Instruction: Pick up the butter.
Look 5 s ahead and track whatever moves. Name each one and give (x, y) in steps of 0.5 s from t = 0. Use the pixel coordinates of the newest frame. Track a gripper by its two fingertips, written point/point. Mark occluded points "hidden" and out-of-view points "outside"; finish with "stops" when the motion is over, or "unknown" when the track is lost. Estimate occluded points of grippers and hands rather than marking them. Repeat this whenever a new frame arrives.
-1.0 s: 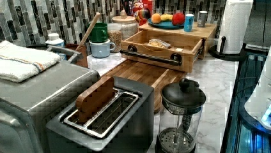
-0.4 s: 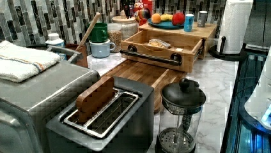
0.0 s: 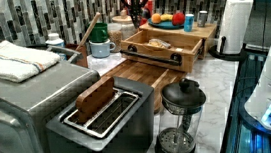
black robot gripper: (136, 28)/(138, 28) (153, 31)/(155, 31) (164, 26)/(166, 26) (165, 24)/(177, 24) (160, 23)/(179, 25) (161, 30)/(180, 32) (166, 38)/(182, 40) (171, 46)/(184, 48) (175, 51)/(186, 52) (177, 50)/(186, 52) (178, 50)/(186, 52)

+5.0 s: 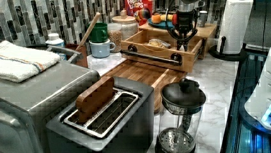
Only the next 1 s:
small white butter packet: (182, 50) (176, 46) (169, 36)
black robot gripper: (178, 50)/(186, 52) (172, 46)/(180, 47) (165, 35)/(174, 36)

